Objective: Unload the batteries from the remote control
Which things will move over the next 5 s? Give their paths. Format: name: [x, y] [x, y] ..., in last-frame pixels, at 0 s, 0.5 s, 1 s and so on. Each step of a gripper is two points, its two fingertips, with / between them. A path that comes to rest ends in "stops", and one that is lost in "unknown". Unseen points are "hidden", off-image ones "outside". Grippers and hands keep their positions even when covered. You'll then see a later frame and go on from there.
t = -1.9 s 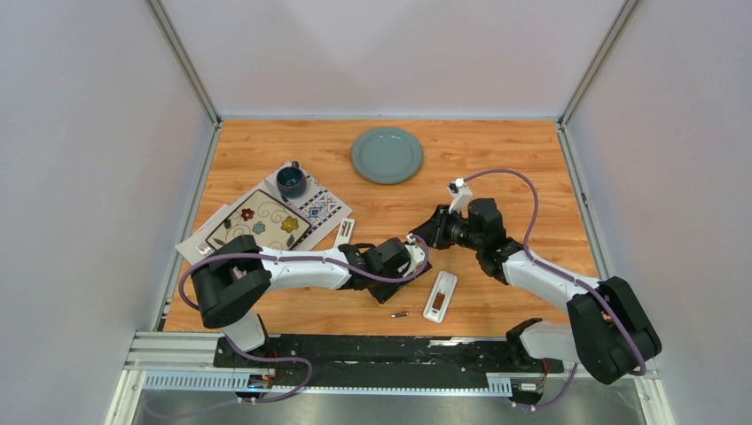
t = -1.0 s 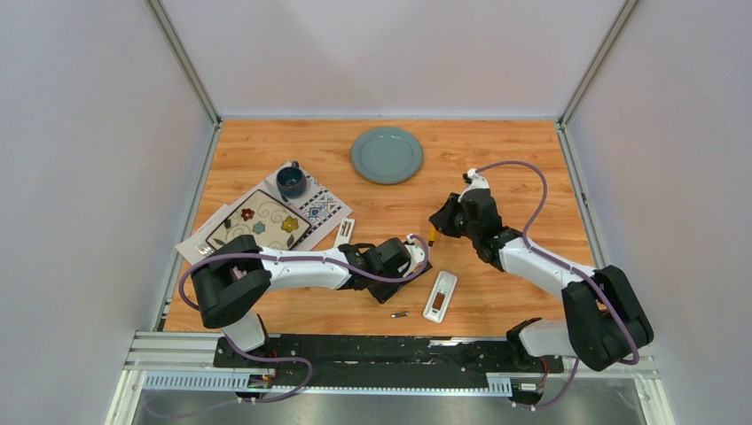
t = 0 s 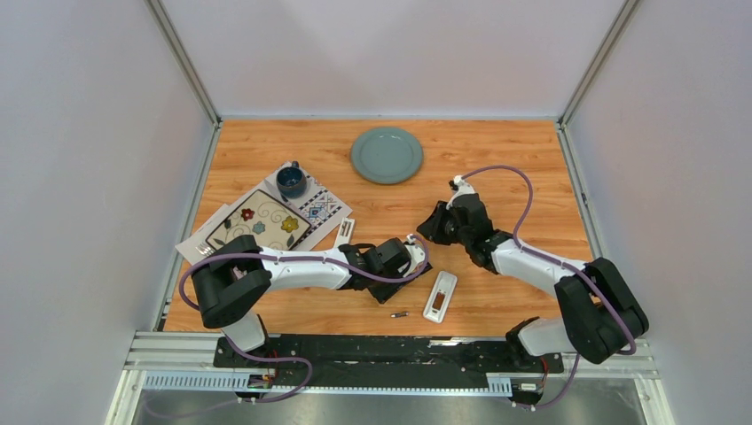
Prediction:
robot's left gripper: [382, 284]/[390, 295] [382, 284]/[390, 295] [382, 284]/[390, 295] [382, 284]/[390, 295] [382, 284]/[390, 295] [382, 284]/[390, 294] [382, 284]/[390, 295] [385, 282]/[397, 296] [396, 286]/[407, 297] [410, 271]/[421, 281] [418, 228]/[428, 234]
robot's right gripper: [420, 228]/[423, 229] [425, 223]/[428, 224] [434, 223]/[437, 224] [421, 228]/[424, 229] [414, 229]/[417, 229] [436, 215]/[439, 216] [440, 215]/[443, 216] [440, 212]/[443, 213] [441, 213]/[444, 214] [439, 211]/[442, 212] [435, 206]/[437, 207]

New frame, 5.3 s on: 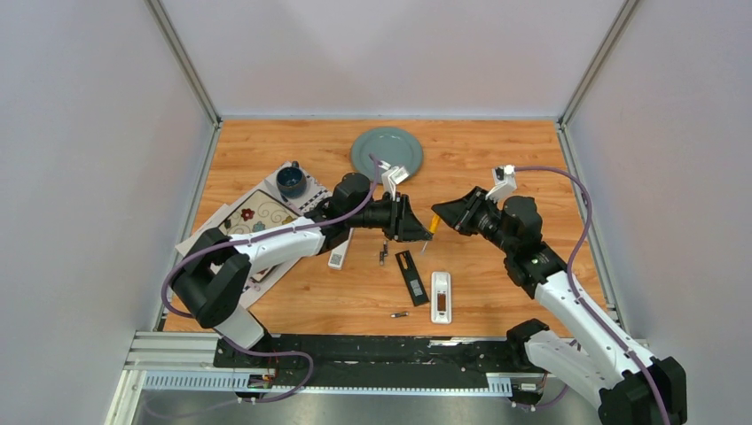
orange-handled screwdriver: [431, 231] [419, 227] [406, 224] [391, 220] [386, 230] [385, 231] [405, 230] [420, 232] [423, 232] [419, 238] [417, 242]
robot's left gripper: [427, 234]/[432, 237] [432, 237]/[432, 237] [410, 233]/[410, 233] [387, 231]/[387, 231] [385, 236]/[385, 236] [382, 235]/[384, 239] [378, 246]/[385, 252] [381, 260]/[389, 263] [380, 268]/[386, 267] [379, 265]/[386, 264] [389, 270]/[395, 270]
robot's right gripper: [435, 206]/[437, 207] [434, 207]/[439, 209] [433, 196]/[455, 201] [403, 203]/[416, 195] [393, 211]/[398, 206] [391, 212]/[392, 210] [407, 207]/[409, 207] [433, 212]/[436, 212] [430, 213]/[433, 213] [423, 219]/[426, 220] [422, 224]/[425, 224]

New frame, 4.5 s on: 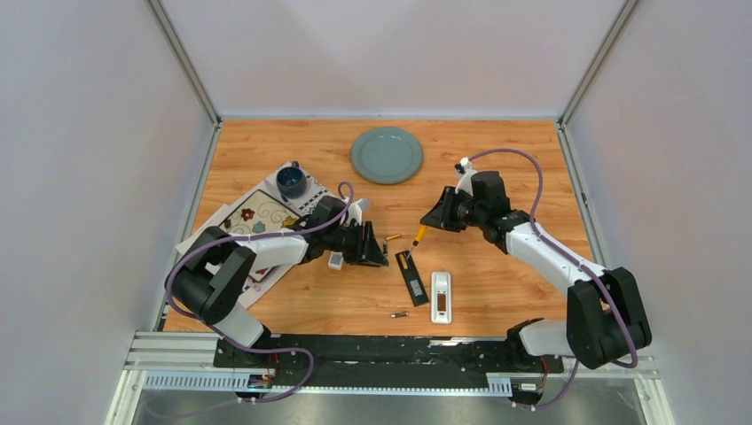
orange-handled screwdriver: [418, 238] [417, 242] [415, 242] [414, 242] [411, 245] [410, 245] [403, 242] [404, 240] [407, 238] [419, 235] [430, 250]
orange battery: [403, 262] [403, 262] [401, 262] [400, 263] [398, 262] [396, 262] [388, 262] [372, 269] [354, 276] [336, 278] [320, 281]
robot's left gripper: [381, 264]/[388, 263] [389, 271]/[394, 271] [392, 273]/[392, 273] [396, 270]/[396, 270] [396, 270]/[396, 270] [393, 268]/[393, 268] [388, 267]/[388, 267] [375, 260]/[375, 260] [358, 240]/[374, 246] [344, 236]/[362, 241] [331, 238]/[352, 247]
robot's right gripper: [423, 220]/[425, 221] [422, 224]/[425, 225] [419, 225]/[421, 225] [417, 226]/[419, 226] [416, 228]/[419, 229] [415, 228]/[418, 229] [406, 225]/[408, 226] [407, 222]/[410, 223] [411, 221]/[413, 222] [423, 218]/[426, 219] [431, 233]/[435, 234]

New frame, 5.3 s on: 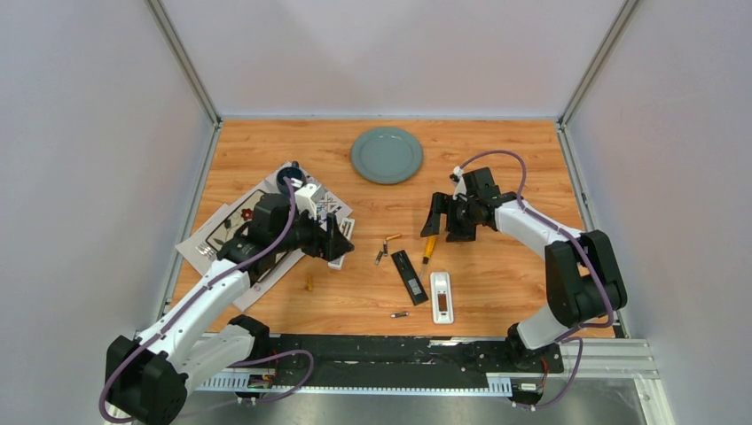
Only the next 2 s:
orange battery: [309, 282] [296, 284] [284, 285] stops
robot's left gripper: [331, 237]/[352, 245] [332, 234]/[354, 241] [310, 240]/[337, 241] [301, 230]/[329, 230] [284, 203]/[315, 205]
robot's right gripper: [423, 234]/[447, 238] [423, 226]/[450, 230] [431, 220]/[459, 223] [448, 206]/[478, 206] [462, 202]/[494, 203]

